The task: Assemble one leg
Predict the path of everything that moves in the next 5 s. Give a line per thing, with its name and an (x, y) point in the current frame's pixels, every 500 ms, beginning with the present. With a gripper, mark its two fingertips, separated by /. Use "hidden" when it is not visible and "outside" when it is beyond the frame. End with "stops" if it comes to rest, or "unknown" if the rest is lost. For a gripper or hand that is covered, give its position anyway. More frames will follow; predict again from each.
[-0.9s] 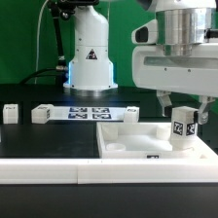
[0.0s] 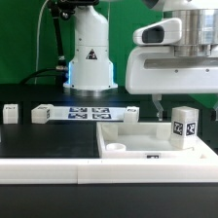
gripper: (167, 120)/(209, 121) (168, 122)/(204, 118) (166, 123)/(197, 118) (174, 122)/(190, 120) (173, 121)/(192, 121) (175, 121)/(191, 124) (176, 121)/(189, 125) (167, 120)/(202, 126) (165, 122)/(207, 122) (166, 123)/(205, 120) (177, 122)/(195, 121)

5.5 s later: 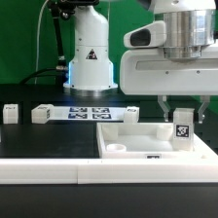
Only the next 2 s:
gripper: (175, 122)/(193, 122) (177, 121)/(192, 124) (180, 121)/(191, 125) (179, 118)/(197, 126) (171, 119)/(208, 125)

